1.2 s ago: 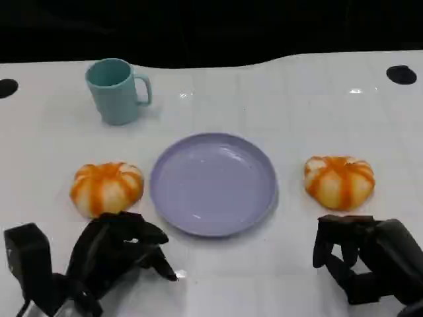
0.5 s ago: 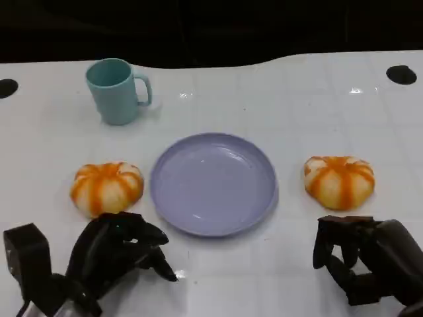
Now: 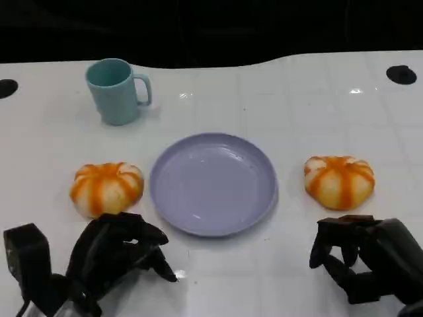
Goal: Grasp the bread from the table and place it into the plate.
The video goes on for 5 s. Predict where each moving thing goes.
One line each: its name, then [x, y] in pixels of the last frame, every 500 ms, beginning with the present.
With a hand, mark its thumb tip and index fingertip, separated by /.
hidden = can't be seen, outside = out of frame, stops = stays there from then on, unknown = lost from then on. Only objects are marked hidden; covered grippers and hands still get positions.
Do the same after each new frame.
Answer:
orange-striped bread roll: [340, 182] [340, 182] [340, 182] [340, 182] [340, 182] [340, 182] [340, 180] [337, 176] [324, 160] [277, 156] [237, 157]
right robot hand: [323, 256]/[313, 267] [327, 235]/[316, 214] [333, 220]/[320, 169] [344, 227]/[329, 157] [340, 219]/[320, 151] [332, 214]/[311, 151] [332, 209]/[315, 157] [327, 202]/[313, 166] [314, 188]/[303, 155] [272, 186]/[256, 152] [236, 187]/[213, 153]

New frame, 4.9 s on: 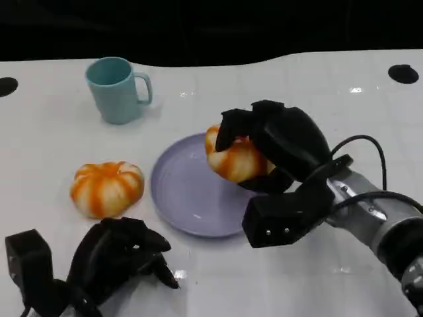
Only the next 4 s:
orange-striped bread roll: [240, 153] [229, 164] [215, 179] [209, 187] stops
right robot hand: [239, 184]/[217, 150] [229, 193]/[202, 156] [221, 184]/[196, 134] [233, 184]/[211, 130] [261, 194]/[239, 147] [293, 211]/[275, 199] [314, 248]/[300, 258] [324, 254]/[313, 266] [324, 251]/[314, 262]

